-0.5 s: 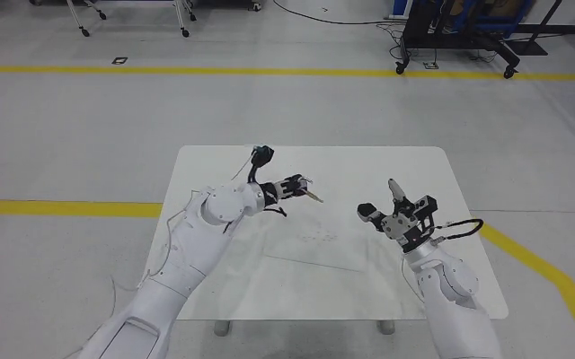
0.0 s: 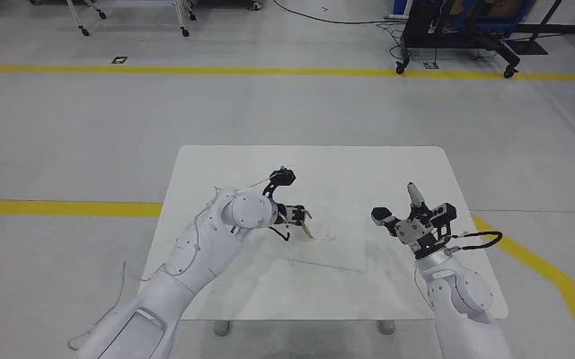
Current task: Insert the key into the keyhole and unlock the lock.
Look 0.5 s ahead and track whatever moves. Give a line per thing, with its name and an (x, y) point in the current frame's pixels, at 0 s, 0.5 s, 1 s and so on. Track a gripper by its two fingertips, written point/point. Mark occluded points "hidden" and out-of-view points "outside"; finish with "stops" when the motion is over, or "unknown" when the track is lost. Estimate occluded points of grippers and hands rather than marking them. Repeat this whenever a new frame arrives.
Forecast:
robot's left gripper: (308, 216)/(308, 216) (300, 212)/(330, 209)

